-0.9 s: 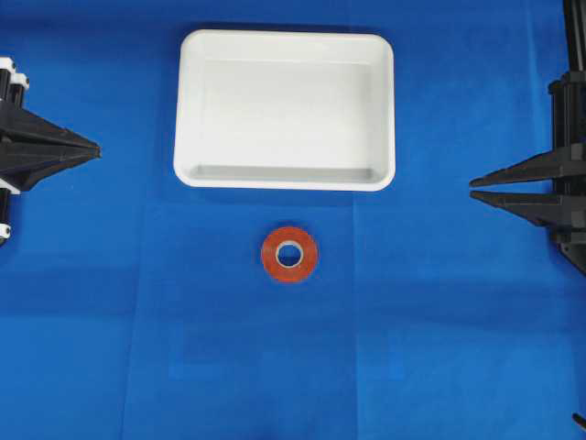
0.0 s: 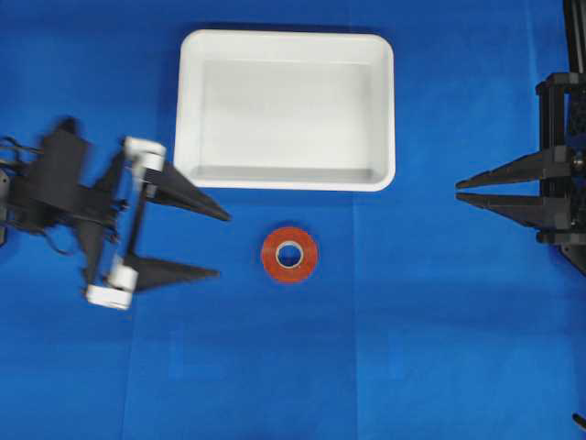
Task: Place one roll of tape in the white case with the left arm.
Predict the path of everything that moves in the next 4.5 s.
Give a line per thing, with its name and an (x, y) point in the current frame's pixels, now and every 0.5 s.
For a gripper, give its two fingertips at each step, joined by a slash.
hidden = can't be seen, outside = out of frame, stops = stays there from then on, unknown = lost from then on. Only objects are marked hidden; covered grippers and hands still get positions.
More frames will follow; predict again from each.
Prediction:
red tape roll: (289, 254) (289, 254) (289, 254) (289, 254) (288, 231) (287, 194) (285, 156) (285, 142) stops
robot's left gripper: (227, 216)/(214, 279) (276, 244)/(271, 310) (289, 256)/(286, 316) (289, 266)/(289, 285) (286, 230)/(285, 252) (285, 139)/(286, 159) (289, 125)/(292, 179) (280, 116)/(282, 173) (240, 147)/(237, 211) unknown
robot's right gripper: (474, 176)/(474, 175) (464, 178)/(464, 178) (456, 179)/(456, 179) (455, 180)/(455, 180) (455, 180)/(455, 180) (451, 182)/(451, 182) (446, 183)/(446, 183) stops

